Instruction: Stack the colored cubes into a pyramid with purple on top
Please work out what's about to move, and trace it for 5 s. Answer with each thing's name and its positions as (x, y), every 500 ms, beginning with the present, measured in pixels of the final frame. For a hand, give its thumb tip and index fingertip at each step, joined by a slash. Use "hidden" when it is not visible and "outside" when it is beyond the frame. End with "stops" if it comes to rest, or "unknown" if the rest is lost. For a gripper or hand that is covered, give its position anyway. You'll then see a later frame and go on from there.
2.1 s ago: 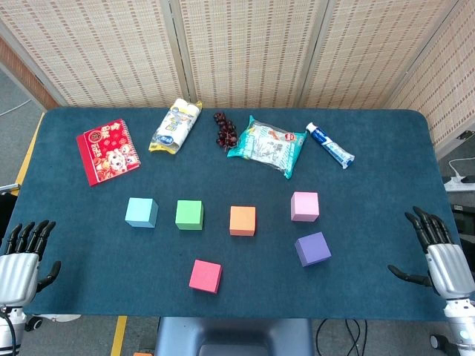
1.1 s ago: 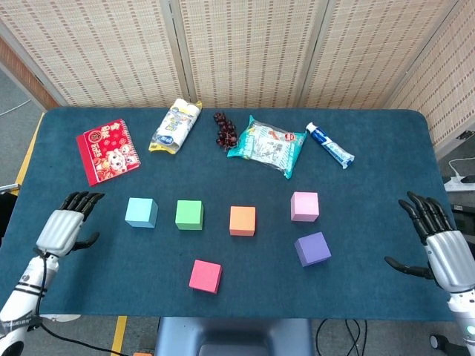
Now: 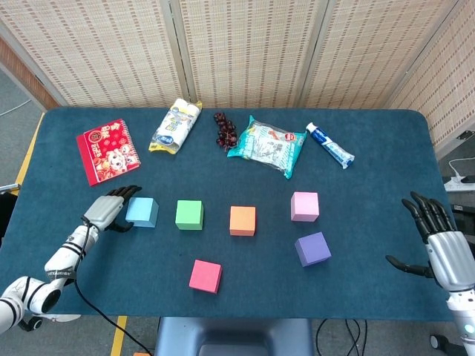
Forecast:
light blue cube: (142, 213) (153, 213) (164, 214) (169, 213) stops
left robot hand: (133, 223)/(141, 188) (145, 224)/(153, 197) (156, 225)/(165, 198) (161, 224)/(170, 197) (164, 225)/(173, 198) (165, 226)/(174, 198) (163, 231)/(175, 195) (145, 222)/(154, 183) (134, 234)/(144, 194) (133, 237)/(142, 198) (131, 238)/(140, 199)
right robot hand: (387, 257)/(402, 200) (389, 257)/(406, 201) (394, 259)/(412, 203) (397, 259)/(416, 203) (398, 259)/(417, 203) (398, 259)/(418, 203) (398, 259)/(418, 204) (345, 253)/(347, 197) (288, 242)/(279, 194) (260, 237)/(252, 198) (247, 234)/(243, 200)

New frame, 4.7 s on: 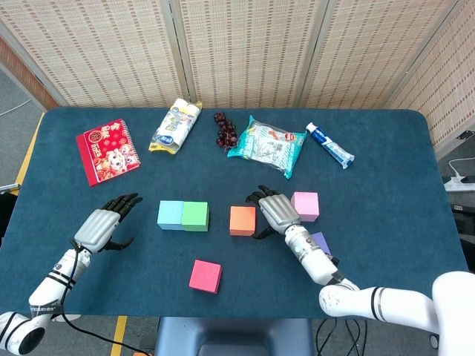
orange cube: (243, 221) (239, 220) (232, 218) (222, 217) stops
left robot hand: (133, 238)/(142, 199) (131, 239)/(139, 199) (129, 239)/(137, 199) (128, 239)/(137, 200) (128, 239)/(137, 200) (128, 240)/(137, 200) (128, 240)/(136, 200) (128, 240)/(136, 201) (125, 237)/(133, 198) (134, 226)/(144, 189) (153, 220)/(165, 185)
right robot hand: (253, 236)/(246, 200) (245, 233)/(241, 200) (235, 231)/(233, 200) (225, 229)/(223, 199) (221, 228)/(219, 199) (221, 228)/(219, 199) (221, 228)/(219, 199) (221, 230)/(216, 193) (228, 231)/(218, 186) (264, 220)/(257, 168) (300, 212)/(298, 157)

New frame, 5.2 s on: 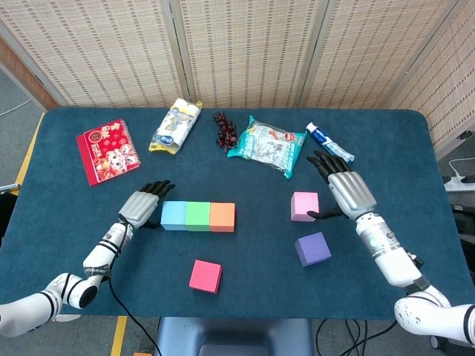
red cube: (206, 276) (206, 276) (206, 276) (206, 276) (206, 276) (203, 265) (167, 205) (185, 205) (194, 211) (193, 207) (193, 208)
left robot hand: (160, 222)/(174, 185) (167, 220)/(179, 185) (155, 234)/(171, 197) (178, 291)/(208, 260) (194, 291)/(222, 262) (198, 280)/(216, 252) (165, 220)/(171, 188) (183, 217)/(191, 187) (190, 224)/(203, 195) (188, 220)/(203, 193) (188, 220)/(204, 194)
right robot hand: (308, 213)/(307, 158) (313, 214)/(314, 159) (330, 213)/(335, 156) (339, 217)/(347, 162) (341, 220)/(348, 163) (344, 220)/(352, 165) (350, 217)/(360, 162) (355, 220)/(367, 164) (358, 220)/(370, 165) stops

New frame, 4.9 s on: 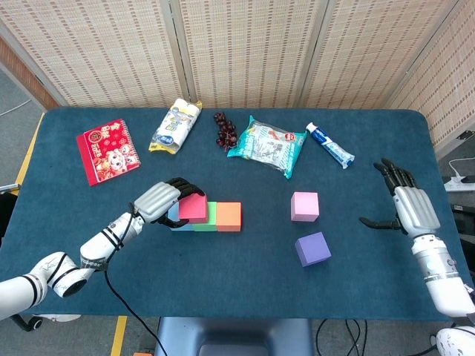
left robot hand: (188, 220)/(204, 194) (187, 220)/(203, 194) (187, 221)/(203, 195) (187, 221)/(202, 196) (187, 221)/(202, 196) (186, 221)/(202, 194) (184, 221)/(201, 193) (182, 221)/(199, 192) (180, 222)/(199, 189) (158, 218)/(171, 180) (127, 215)/(134, 177)
right robot hand: (360, 219)/(374, 164) (361, 220)/(374, 165) (360, 219)/(374, 165) (359, 219)/(373, 165) (359, 219)/(373, 165) (360, 219)/(374, 165) (360, 219)/(374, 165) (361, 220)/(375, 165) (362, 220)/(376, 165) (353, 223)/(362, 169) (326, 220)/(325, 171)

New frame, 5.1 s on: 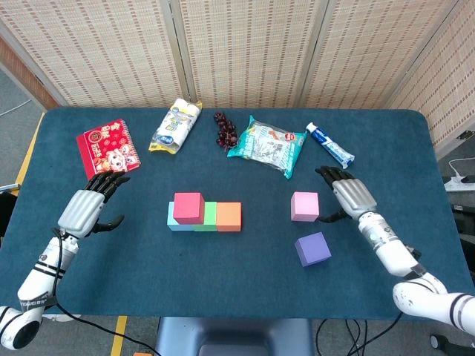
light pink cube: (305, 206) (305, 206) (305, 206) (292, 200) (254, 202) (223, 208) (219, 206) (217, 208) stops
left robot hand: (122, 216)/(129, 179) (120, 222)/(127, 185) (120, 225)/(125, 188) (116, 226)/(122, 189) (115, 229)/(123, 194) (114, 234)/(122, 198) (114, 234)/(122, 198) (114, 235)/(121, 199) stops
right robot hand: (319, 218)/(315, 170) (315, 220)/(310, 176) (310, 219)/(307, 190) (297, 213)/(295, 182) (260, 215)/(256, 183) (229, 220)/(225, 188) (223, 219)/(220, 186) (221, 220)/(218, 188) stops

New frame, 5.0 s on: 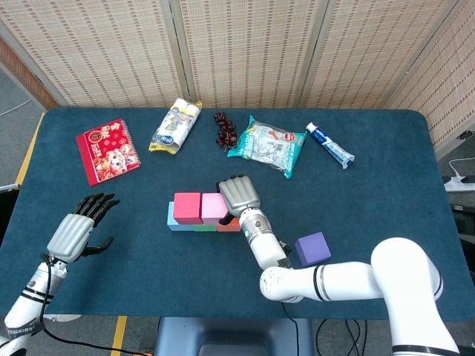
purple cube: (312, 249) (312, 249) (312, 249) (312, 249) (312, 249) (312, 249) (312, 249) (312, 249) (313, 249) (307, 245) (276, 216)
right robot hand: (220, 222)/(217, 190) (220, 222)/(217, 189) (219, 222)/(216, 188) (217, 222)/(214, 188) (217, 223)/(212, 185) (219, 225)/(210, 176) (266, 222)/(258, 168) (315, 254)/(302, 204) (319, 265)/(305, 227) (315, 258)/(305, 227) (284, 231)/(276, 195)

